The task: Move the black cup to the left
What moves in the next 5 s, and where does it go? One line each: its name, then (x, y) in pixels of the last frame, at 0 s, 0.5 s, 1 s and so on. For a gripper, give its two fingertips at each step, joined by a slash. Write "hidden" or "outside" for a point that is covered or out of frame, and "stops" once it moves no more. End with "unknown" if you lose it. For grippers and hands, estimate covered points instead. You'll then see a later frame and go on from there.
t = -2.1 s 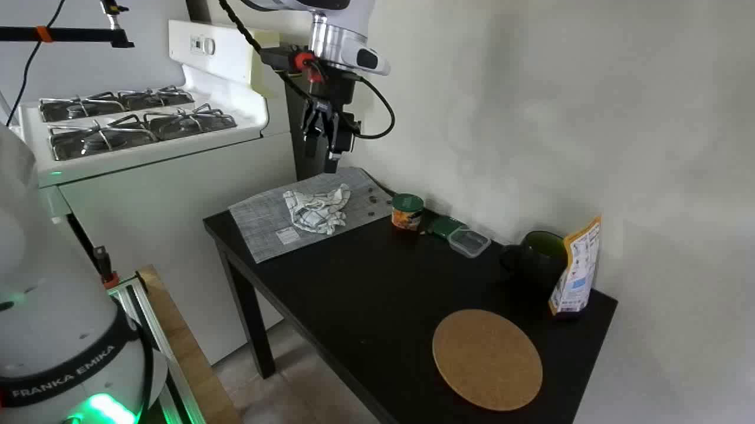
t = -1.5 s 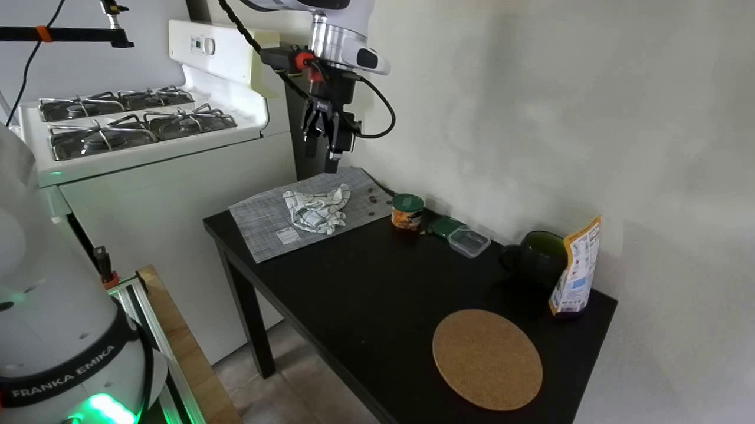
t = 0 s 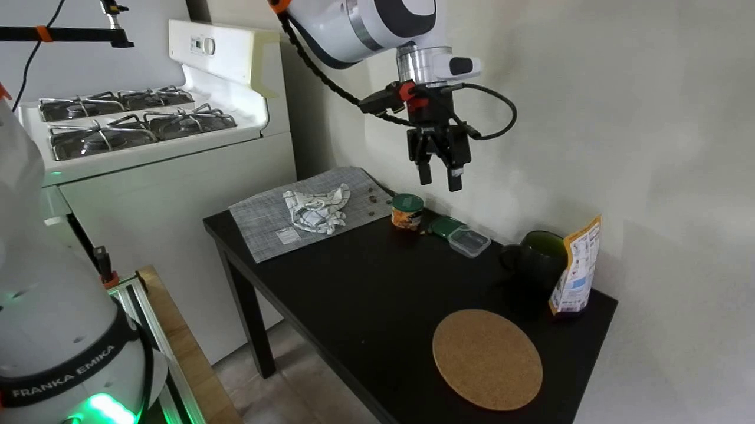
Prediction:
black cup with green inside: (539, 260) (539, 260) (539, 260) (539, 260) (541, 260) (543, 260) (539, 258) (528, 252) (516, 245) (498, 245) (475, 233)
gripper: (456, 191)/(428, 185) (505, 194)/(481, 179) (500, 222)/(489, 195) (500, 230)/(490, 203) (508, 250)/(501, 225) (522, 261)/(515, 238) (522, 258)/(519, 247) (521, 255)/(520, 250) (498, 243)/(496, 239) (473, 244)/(474, 240) (451, 232)/(451, 228)

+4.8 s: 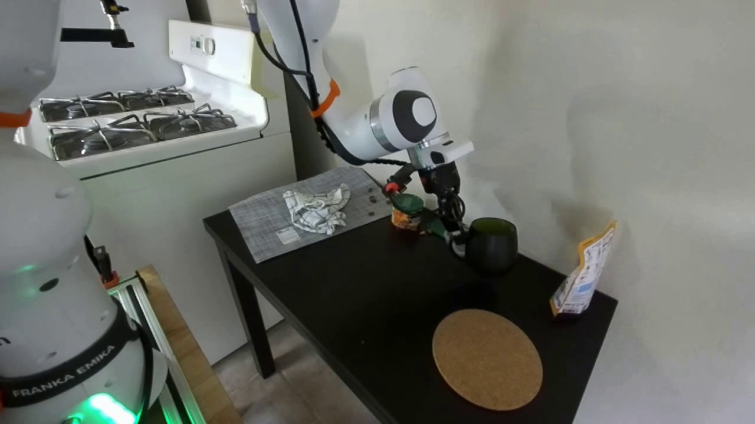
black cup with green inside: (488, 246) (454, 213) (430, 209) (407, 207) (383, 205) (366, 220) (362, 228) (361, 236) (361, 241) stops
gripper: (462, 243)/(462, 239) (430, 213)/(429, 209) (394, 203)/(393, 198) (388, 205)/(387, 200) (362, 211)/(360, 207) (339, 224)/(336, 219) (349, 236)/(346, 230) (343, 240)/(340, 234) (336, 250)/(333, 243) (340, 254)/(333, 239) (346, 254)/(332, 228)

